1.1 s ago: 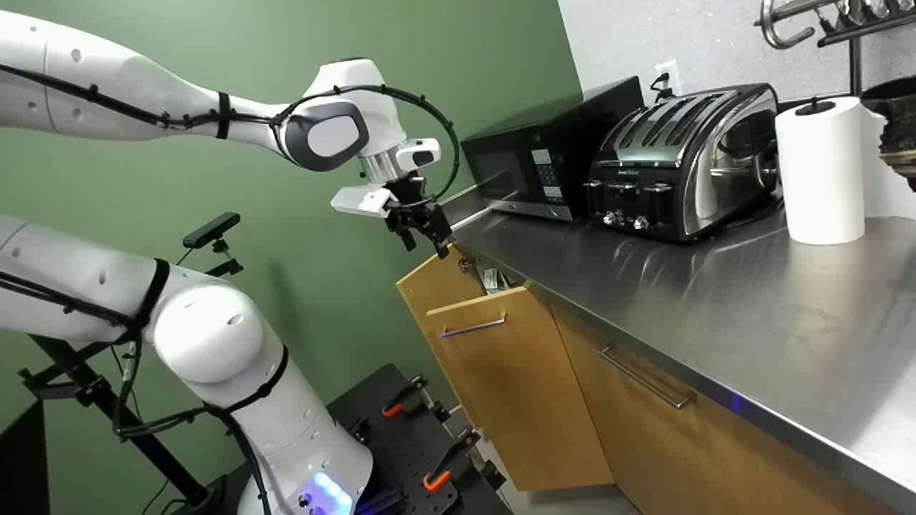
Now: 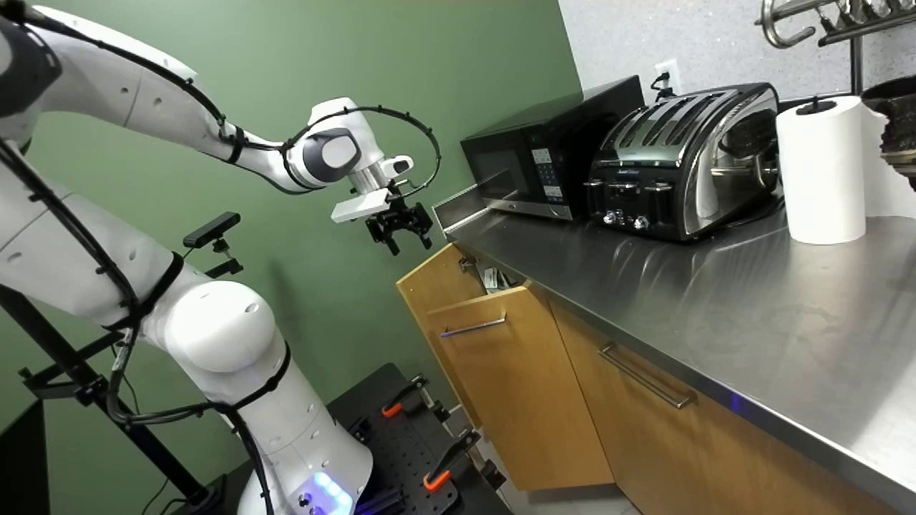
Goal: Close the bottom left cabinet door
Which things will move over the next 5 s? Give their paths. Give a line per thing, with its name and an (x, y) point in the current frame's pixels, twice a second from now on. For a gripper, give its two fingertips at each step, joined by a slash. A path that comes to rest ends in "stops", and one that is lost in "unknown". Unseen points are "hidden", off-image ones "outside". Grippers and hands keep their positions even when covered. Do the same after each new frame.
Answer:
gripper: (429, 246)/(399, 253) (421, 247)/(395, 261) (423, 246)/(397, 261) (417, 232)/(394, 249) (403, 245)/(392, 254) (402, 264)/(402, 264) (404, 263)/(404, 263) (408, 270)/(408, 270) (408, 271)/(407, 271) (398, 264)/(398, 265) (410, 271)/(410, 272)

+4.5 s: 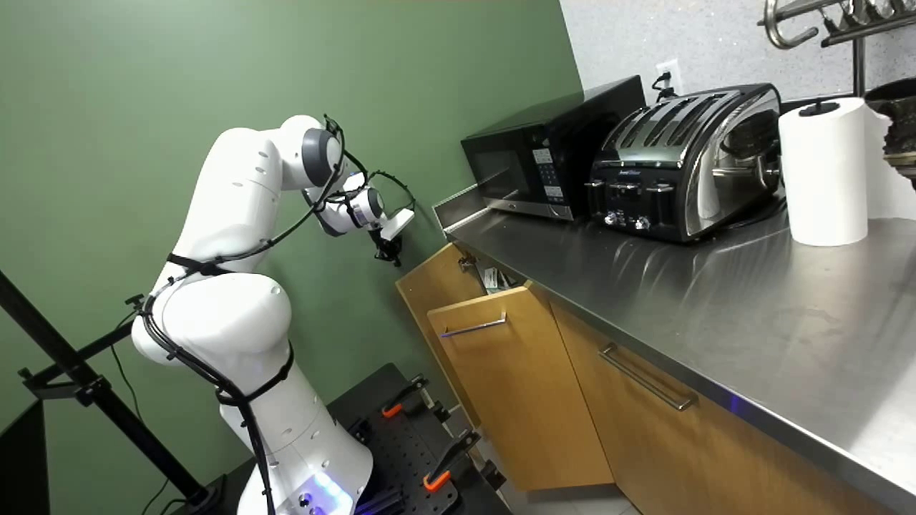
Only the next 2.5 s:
wooden cabinet door with metal handle: (462, 338) (464, 338) (465, 338) (475, 338) (488, 335) (498, 332)
gripper: (399, 265)/(399, 265) (409, 271)/(409, 271) (418, 277)/(418, 277) (430, 271)/(430, 271) (451, 265)/(451, 265) (464, 264)/(464, 264)

